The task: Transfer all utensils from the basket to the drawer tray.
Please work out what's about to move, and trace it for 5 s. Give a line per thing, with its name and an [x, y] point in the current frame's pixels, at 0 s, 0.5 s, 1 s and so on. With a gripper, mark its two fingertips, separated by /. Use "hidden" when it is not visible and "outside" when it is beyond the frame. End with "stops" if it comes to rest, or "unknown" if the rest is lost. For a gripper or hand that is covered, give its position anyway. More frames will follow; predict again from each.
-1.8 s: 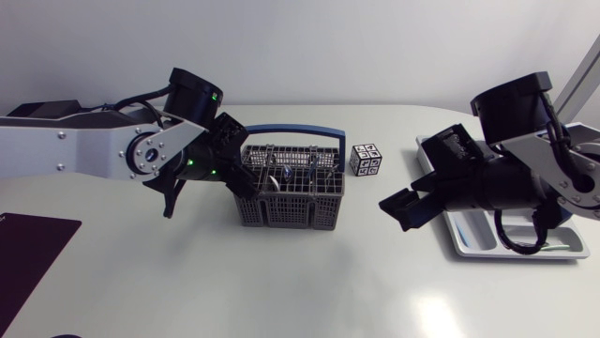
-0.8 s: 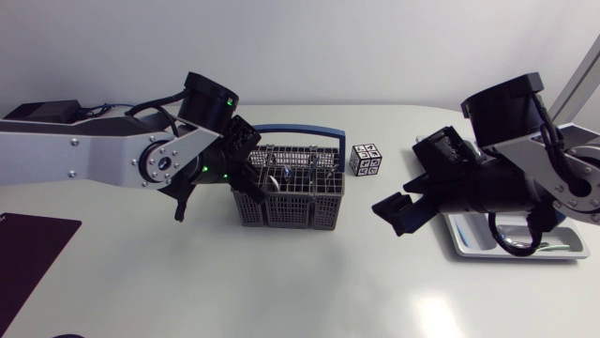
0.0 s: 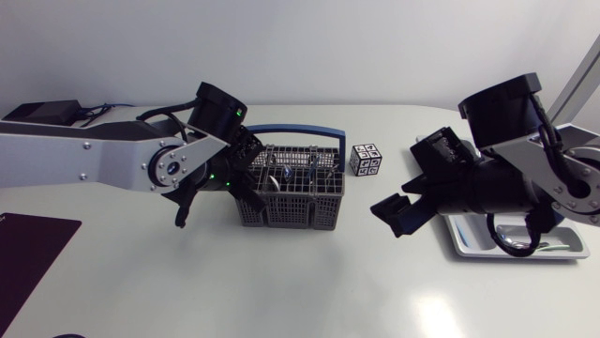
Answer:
metal spoon: hidden hidden hidden [242, 145] [280, 168] [299, 184] [317, 200] [317, 199] [324, 199] [390, 192] [477, 196]
robot's left gripper: [246, 173]/[250, 177] [245, 168]/[246, 168] [241, 131]/[242, 132] [224, 115]/[225, 116] [273, 148]/[274, 149] [300, 181]/[301, 181] [306, 181]/[307, 181] [306, 181]/[306, 181] [301, 175]/[314, 179] [267, 118]/[289, 125] [258, 132]/[277, 147]
robot's right gripper: [369, 214]/[403, 191] [367, 215]/[401, 193] [364, 219]/[398, 194] [367, 213]/[402, 187] [352, 215]/[385, 182] [321, 216]/[348, 183] [311, 207]/[323, 191] [310, 206]/[312, 203] [311, 210]/[311, 209] [385, 184]/[386, 184] [470, 205]/[470, 205]

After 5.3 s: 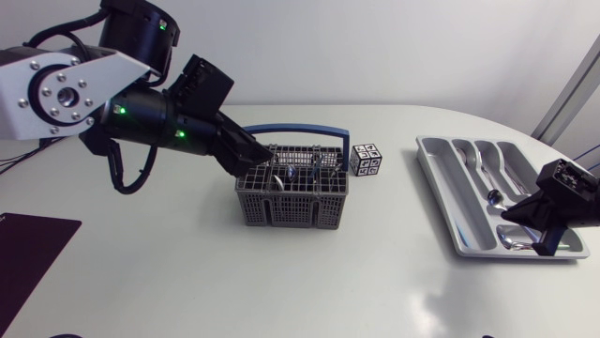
metal spoon: [514, 215] [524, 230] [532, 241] [531, 242] [531, 242] hidden hidden hidden hidden hidden hidden
white plastic utensil: [280, 191] [280, 191] [280, 191] [280, 191] hidden hidden hidden hidden hidden [284, 176] [299, 181]
robot's left gripper: [256, 139]/[274, 156] [256, 148]/[273, 169] [268, 163]/[279, 198] [272, 159]/[273, 197] [287, 163]/[279, 198] [288, 161]/[279, 182] [286, 168]/[276, 187] [285, 158]/[275, 178] [279, 149]/[268, 170] [271, 141]/[260, 163] [260, 121]/[251, 146]
robot's right gripper: [500, 218]/[500, 218] [532, 233]/[532, 233] [535, 241]/[539, 227] [511, 230]/[523, 201] [452, 250]/[465, 217] [436, 255]/[450, 221] [431, 255]/[444, 220] [425, 258]/[438, 223] [411, 260]/[423, 223] [402, 264]/[414, 225] [394, 267]/[407, 227]

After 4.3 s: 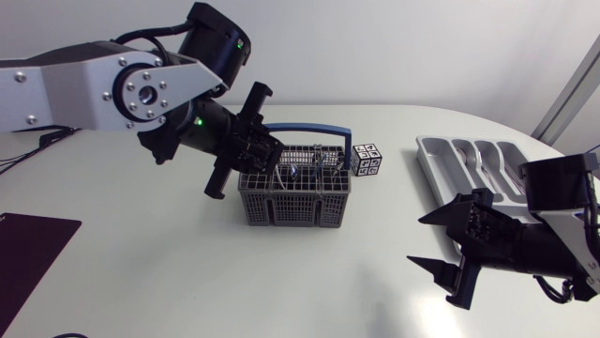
white plastic utensil: [278, 174] [293, 179] [308, 184] [333, 191] [366, 201] [369, 203] [370, 208] [383, 227] [445, 225] [508, 224] [538, 232]
robot's left gripper: [274, 144]/[264, 165] [267, 134]/[256, 157] [266, 123]/[266, 125] [323, 179]/[324, 180] [342, 188]/[342, 189] [343, 193]/[344, 193] [343, 195]/[344, 195] [323, 128]/[324, 128] [287, 134]/[303, 138] [278, 153]/[293, 158] [275, 161]/[290, 167]
robot's right gripper: [406, 262]/[419, 223] [397, 266]/[409, 227] [387, 263]/[403, 224] [360, 236]/[383, 198] [349, 210]/[370, 182] [356, 201]/[362, 192] [356, 201]/[357, 200] [374, 226]/[375, 225] [442, 229]/[443, 228] [501, 229]/[501, 228] [528, 232]/[528, 232]

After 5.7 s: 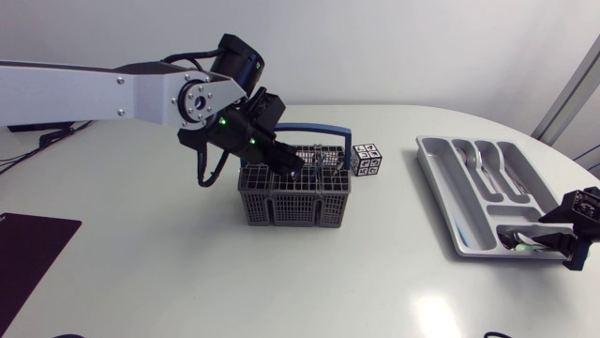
metal spoon: [294, 184] hidden hidden hidden [300, 166] [290, 152] [306, 152] [345, 215] [360, 242] [360, 241] [377, 250]
robot's left gripper: [285, 161]/[299, 167] [288, 167]/[302, 173] [293, 171]/[301, 174] [302, 172]/[303, 172] [301, 155]/[301, 155] [291, 138]/[291, 138] [305, 142]/[305, 142] [348, 213]/[348, 214] [360, 239]/[360, 239] [360, 238]/[360, 239] [344, 195]/[354, 214]
robot's right gripper: [530, 243]/[537, 224] [502, 236]/[516, 207] [448, 245]/[461, 209] [431, 254]/[445, 216] [429, 252]/[442, 213] [419, 256]/[433, 217] [392, 244]/[407, 202] [361, 251]/[375, 205] [350, 259]/[355, 230] [351, 253]/[352, 250] [369, 260]/[369, 260]

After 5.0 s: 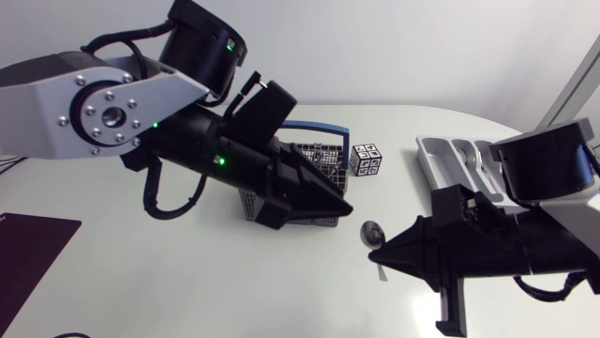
metal spoon: [377, 250] [465, 223] [525, 225] [547, 231] [541, 243] [540, 242] [538, 242] [538, 242] hidden hidden hidden
blue chopstick: [315, 184] [315, 184] [315, 184] [315, 184] [315, 184] hidden hidden hidden [315, 175] [314, 163] [318, 159]
robot's left gripper: [344, 195]/[354, 214] [306, 135]/[323, 151] [302, 141]/[319, 157] [301, 144]/[318, 160] [302, 150]/[318, 167] [316, 145]/[332, 163] [320, 147]/[329, 157] [324, 152]/[324, 153] [323, 139]/[323, 139] [322, 121]/[322, 122] [314, 108]/[315, 108]
robot's right gripper: [369, 260]/[369, 260] [453, 230]/[453, 230] [514, 227]/[514, 227] [537, 232]/[537, 232] [541, 252]/[553, 230] [524, 253]/[546, 219] [498, 251]/[521, 214] [485, 252]/[507, 214] [467, 251]/[489, 212] [442, 248]/[465, 207] [393, 226]/[417, 186]

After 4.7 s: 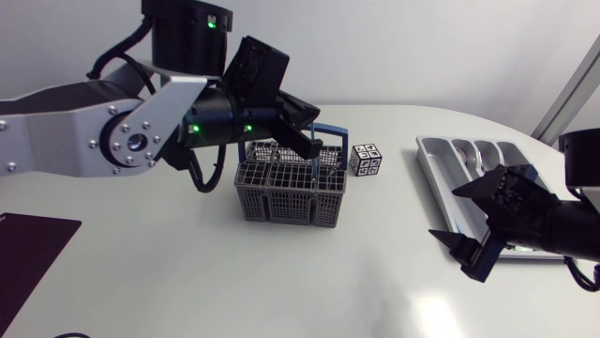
blue chopstick: [314, 155] [321, 161] [328, 168] [335, 175] [353, 177] [410, 166] [469, 177] [475, 194] [455, 215] stops
robot's left gripper: [321, 110]/[321, 110] [319, 107]/[319, 108] [331, 122]/[331, 122] [333, 126]/[334, 126] [329, 119]/[339, 120] [302, 94]/[320, 95] [310, 128]/[330, 141] [320, 154]/[337, 171] [339, 150]/[355, 169] [331, 159]/[344, 177] [329, 163]/[333, 169]
robot's right gripper: [427, 236]/[452, 195] [366, 226]/[388, 188] [333, 198]/[351, 177] [329, 191]/[334, 186] [331, 196]/[332, 195] [403, 186]/[404, 185] [463, 191]/[464, 191] [468, 206]/[470, 206] [456, 208]/[483, 208] [453, 206]/[481, 205] [451, 206]/[480, 204]

